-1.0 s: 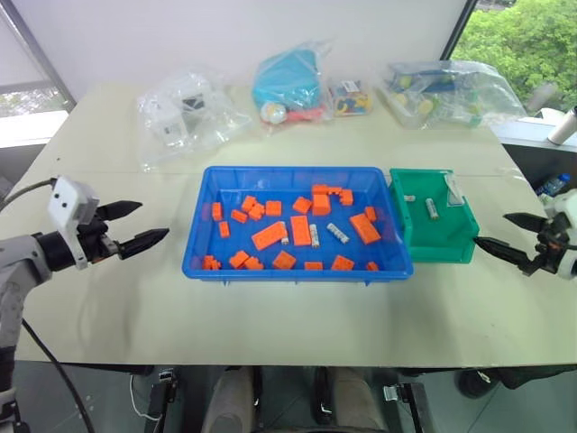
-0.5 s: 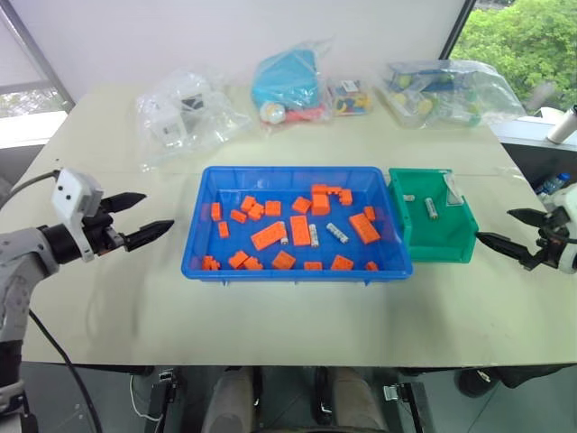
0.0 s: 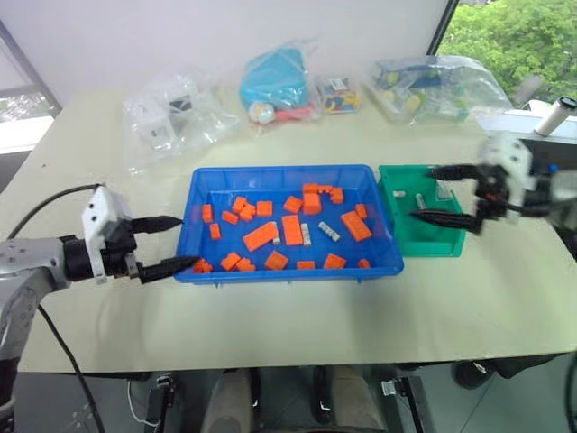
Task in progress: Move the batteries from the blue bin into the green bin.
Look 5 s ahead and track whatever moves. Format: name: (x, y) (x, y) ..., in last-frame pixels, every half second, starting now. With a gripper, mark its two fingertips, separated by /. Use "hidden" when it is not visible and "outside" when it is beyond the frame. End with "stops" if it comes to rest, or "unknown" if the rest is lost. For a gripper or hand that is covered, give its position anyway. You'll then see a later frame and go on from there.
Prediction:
grey battery: (275, 234) (278, 234) (277, 234) (275, 234) (274, 233) (275, 231) (272, 232) (272, 234) (322, 209) (418, 198) (435, 232)
grey battery: (306, 235) (309, 235) (308, 235) (306, 235) hidden hidden hidden hidden hidden (318, 235) (318, 235)
long orange brick: (261, 236) (263, 236) (251, 229) (230, 219) (226, 224) stops
long orange brick: (292, 230) (294, 230) (294, 230) (292, 230) (292, 230) (294, 230) (294, 230) (299, 231) hidden (305, 231) (304, 231)
left gripper: (184, 221)/(201, 259) (196, 234)/(211, 275) (195, 231)/(213, 273) (193, 222)/(215, 262) (203, 213)/(224, 251) (209, 204)/(230, 240) (210, 214)/(231, 251) (209, 214)/(230, 252) (225, 219)/(239, 262) (239, 218)/(249, 263) (250, 216)/(258, 261)
right gripper: (426, 173)/(408, 213) (291, 200)/(296, 238) (250, 211)/(256, 242) (234, 207)/(231, 229) (263, 214)/(257, 235) (274, 221)/(267, 237) (269, 226)/(261, 244) (275, 232)/(269, 244) (332, 210)/(328, 219) (421, 177)/(406, 189) (400, 190)/(375, 209)

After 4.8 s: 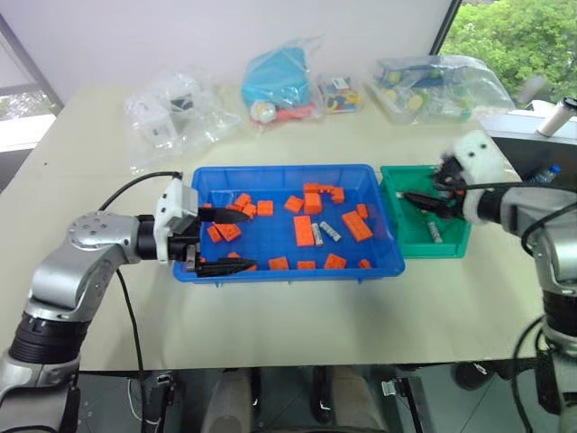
grey battery: (317, 235) (319, 235) (319, 234) (319, 233) (373, 196) (417, 207) (432, 231) hidden hidden hidden (433, 229)
grey battery: (330, 231) (331, 232) hidden hidden (352, 226) (351, 226) (353, 226) (353, 226) (351, 229) (344, 226) (391, 225)
long orange brick: (304, 231) (305, 231) (294, 235) (274, 242) (265, 246) stops
left gripper: (250, 217)/(258, 262) (250, 214)/(258, 259) (250, 208)/(258, 253) (249, 201)/(258, 246) (251, 198)/(260, 241) (257, 196)/(266, 240) (262, 197)/(270, 240) (253, 201)/(261, 244) (253, 198)/(262, 241) (256, 200)/(264, 244) (258, 206)/(265, 251)
right gripper: (431, 177)/(402, 195) (354, 211)/(335, 230) (326, 227)/(313, 243) (329, 231)/(321, 241) (383, 198)/(377, 205) (419, 176)/(402, 190) (371, 190)/(350, 213) (347, 217)/(334, 235) (343, 223)/(332, 240) (343, 223)/(335, 234) (408, 205)/(392, 216)

